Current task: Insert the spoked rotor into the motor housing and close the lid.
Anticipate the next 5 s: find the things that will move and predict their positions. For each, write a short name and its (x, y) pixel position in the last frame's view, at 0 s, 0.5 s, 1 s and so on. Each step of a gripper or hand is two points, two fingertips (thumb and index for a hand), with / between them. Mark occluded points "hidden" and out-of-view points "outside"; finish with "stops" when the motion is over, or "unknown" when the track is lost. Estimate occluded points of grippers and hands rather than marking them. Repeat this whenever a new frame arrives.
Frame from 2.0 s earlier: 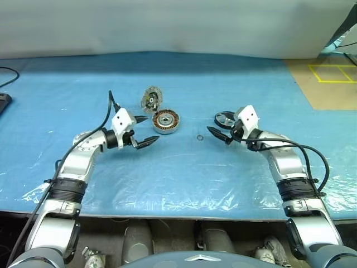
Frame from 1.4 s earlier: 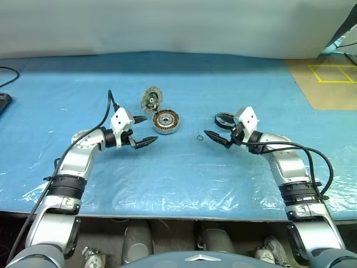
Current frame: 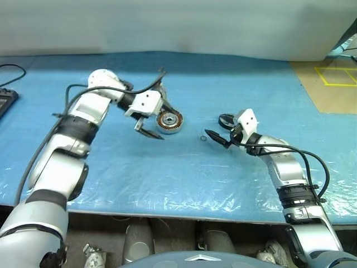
motor housing with lid: (165, 111) (167, 111) (166, 111) (166, 111) (166, 111) (166, 111) (172, 118) (178, 134) (179, 139) stops
left gripper: (178, 115)/(165, 140) (185, 112)/(165, 128) (182, 112)/(163, 128) (178, 116)/(157, 131) (176, 117)/(157, 132) (172, 119)/(161, 131) (178, 127)/(165, 138) (178, 145)/(165, 152) (176, 150)/(163, 155) (182, 151)/(163, 157) (151, 156)/(129, 176)
right gripper: (219, 115)/(204, 130) (227, 112)/(212, 127) (233, 111)/(218, 128) (231, 108)/(216, 124) (231, 108)/(216, 123) (231, 108)/(215, 123) (233, 111)/(217, 126) (233, 113)/(217, 128) (232, 113)/(216, 127) (230, 113)/(214, 127) (222, 121)/(206, 136)

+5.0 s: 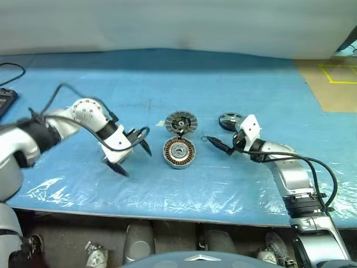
small metal ring: (205, 138) (201, 137) (201, 137) (198, 136) (199, 138) (195, 139) (181, 141) (175, 147) stops
spoked rotor: (231, 121) (227, 121) (228, 120) (224, 119) stops
left gripper: (151, 156)/(129, 176) (160, 149)/(152, 176) (165, 133)/(166, 159) (162, 141)/(166, 165) (161, 148)/(165, 172) (159, 150)/(163, 174) (152, 151)/(155, 175) stops
right gripper: (222, 121)/(206, 136) (215, 128)/(201, 144) (207, 131)/(195, 147) (203, 130)/(194, 141) (200, 134)/(196, 140) (196, 135)/(192, 142) (182, 137)/(180, 144) (176, 143)/(175, 151) (173, 144)/(172, 152) (173, 143)/(172, 153) (172, 139)/(170, 157)
hand on the right: outside outside outside outside (235, 106)/(234, 103) (273, 136)/(275, 132) (291, 151)/(290, 143) (343, 143)/(333, 127) (345, 146)/(335, 128) stops

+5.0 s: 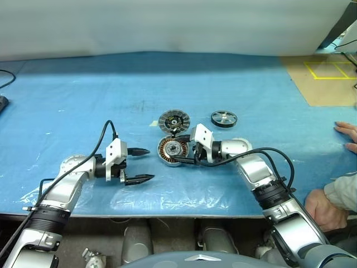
right gripper: (172, 139)/(170, 157) (169, 143)/(168, 151) (170, 143)/(169, 147) (169, 143)/(169, 146) (170, 142)/(170, 145) (167, 144)/(167, 147) (167, 145)/(167, 148) (181, 140)/(181, 143) (211, 121)/(206, 127) (230, 104)/(220, 113) (226, 113)/(219, 121)
hand on the left: (308, 199)/(306, 209) (307, 199)/(305, 209) (307, 199)/(305, 209) (307, 199)/(305, 209) (307, 199)/(305, 209) (306, 199)/(305, 209) (306, 199)/(305, 209) (308, 200)/(307, 210) (311, 207)/(309, 216) (308, 219)/(306, 226) outside

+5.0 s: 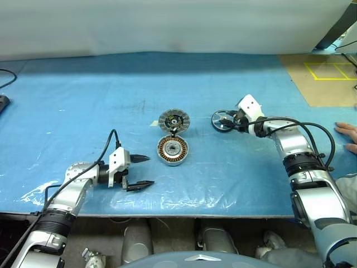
spoked rotor: (224, 121) (224, 121) (226, 121) (226, 121) (224, 121) (223, 121) (218, 121) (216, 121) stops
right gripper: (226, 113)/(219, 121) (227, 114)/(219, 122) (229, 114)/(221, 122) (229, 114)/(220, 122) (229, 116)/(215, 127) (227, 119)/(213, 131) (223, 120)/(209, 131) (221, 121)/(206, 128) (220, 120)/(205, 126) (220, 120)/(207, 125) (219, 119)/(209, 125)
hand on the left: outside outside outside outside outside (321, 198)/(318, 209) (317, 196)/(314, 208) (314, 196)/(311, 208) (312, 196)/(309, 208) stops

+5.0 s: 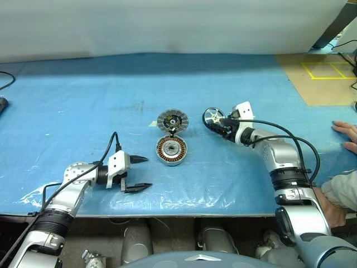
spoked rotor: (214, 119) (213, 120) (211, 121) (212, 122) (217, 122) (220, 124) (224, 126) (215, 126) (210, 126) (205, 126) (204, 127)
right gripper: (219, 119)/(209, 125) (219, 120)/(210, 124) (216, 121)/(212, 124) (218, 122)/(214, 125) (222, 123)/(215, 131) (226, 121)/(217, 134) (230, 120)/(219, 138) (226, 117)/(214, 135) (221, 117)/(208, 133) (216, 117)/(203, 131) (214, 116)/(200, 131)
hand on the right: (343, 144)/(332, 127) (343, 144)/(332, 127) (342, 145)/(330, 129) (345, 148)/(334, 131) (345, 148)/(335, 131) (347, 149)/(336, 132) (348, 150)/(337, 132) outside outside outside outside
hand on the left: (310, 195)/(307, 207) (309, 195)/(307, 207) (309, 196)/(307, 208) (316, 198)/(314, 210) (316, 201)/(314, 213) (313, 204)/(310, 218) (309, 207)/(307, 223) outside outside outside outside

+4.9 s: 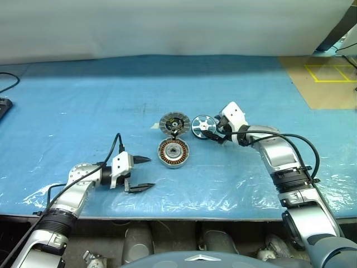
left gripper: (152, 160)/(156, 184) (152, 160)/(156, 184) (152, 160)/(157, 184) (152, 160)/(157, 184) (155, 157)/(158, 181) (158, 155)/(162, 179) (160, 154)/(164, 177) stops
right gripper: (214, 117)/(201, 131) (213, 115)/(199, 130) (210, 119)/(199, 134) (210, 122)/(197, 136) (206, 126)/(197, 133) (209, 127)/(200, 136) (209, 128)/(204, 133) (210, 128)/(207, 131) (209, 128)/(206, 131) (208, 128)/(205, 131) (208, 131)/(204, 135)

